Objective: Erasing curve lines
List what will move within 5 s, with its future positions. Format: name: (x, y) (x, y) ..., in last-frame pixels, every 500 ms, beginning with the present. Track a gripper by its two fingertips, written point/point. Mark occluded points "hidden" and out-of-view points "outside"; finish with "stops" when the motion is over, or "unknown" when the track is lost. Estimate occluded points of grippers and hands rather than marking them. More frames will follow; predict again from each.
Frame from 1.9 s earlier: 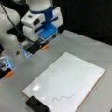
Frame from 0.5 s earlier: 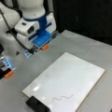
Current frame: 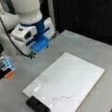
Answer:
gripper: (34, 57)/(46, 47) (28, 65)/(41, 54) (27, 69)/(39, 58) (18, 77)/(32, 66) (12, 90)/(27, 78) (14, 97)/(29, 84) (18, 101)/(32, 87) (20, 102)/(34, 88) (21, 104)/(35, 90) (23, 107)/(36, 93) (25, 108)/(38, 95)

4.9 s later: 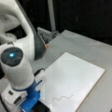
black whiteboard eraser: (38, 106) (38, 106) (38, 106) (38, 106) (38, 106) (38, 106) (38, 106) (39, 106) (38, 104) (37, 99) (38, 94)
gripper: (24, 108)/(38, 94) (28, 110)/(40, 96) (31, 110)/(43, 98) outside/(45, 100) outside/(44, 100) outside/(43, 101) outside/(45, 101) (35, 110)/(42, 103) (34, 110)/(41, 103) (28, 104)/(36, 96) (33, 96)/(42, 89)

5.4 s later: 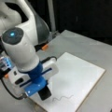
black whiteboard eraser: (42, 90) (46, 91) (48, 93) (49, 95) (50, 98) (50, 100) (50, 100) (51, 100) (51, 100) (52, 100) (52, 100)
gripper: (37, 90)/(46, 85) (41, 91)/(50, 86) (43, 93)/(52, 88) (45, 95)/(54, 90) (45, 98)/(54, 94) (45, 99)/(54, 95) (47, 99)/(56, 96) (47, 99)/(56, 96) (47, 99)/(56, 96) (48, 99)/(57, 95) (48, 98)/(57, 95)

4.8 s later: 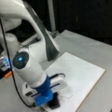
black whiteboard eraser: (52, 100) (52, 100) (53, 99) (55, 98) (58, 96) (62, 94) (66, 94) (69, 94) (73, 92) (77, 89) (78, 89)
gripper: (48, 98)/(57, 95) (48, 98)/(57, 95) (49, 98)/(57, 95) (50, 97)/(59, 94) (54, 95)/(63, 92) (58, 94)/(67, 90) (62, 94)/(70, 90) (64, 94)/(73, 90) (68, 92)/(76, 88) (72, 90)/(80, 85) (75, 89)/(84, 86)

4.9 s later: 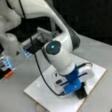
black whiteboard eraser: (79, 89) (75, 88) (70, 88) (59, 92) (50, 99) (46, 104) (44, 107) (44, 107) (43, 107) (42, 106) (42, 106)
gripper: (75, 89)/(83, 85) (70, 88)/(79, 84) (65, 87)/(74, 83) (54, 93)/(62, 87) (44, 101)/(52, 94) (40, 110)/(47, 101) outside/(47, 104) (40, 110)/(47, 103) outside/(47, 104) outside/(46, 104) outside/(48, 102)

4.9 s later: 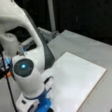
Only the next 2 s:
gripper: outside/(48, 102) outside/(47, 99) (33, 97)/(46, 84) (48, 76)/(59, 65) (56, 62)/(66, 53)

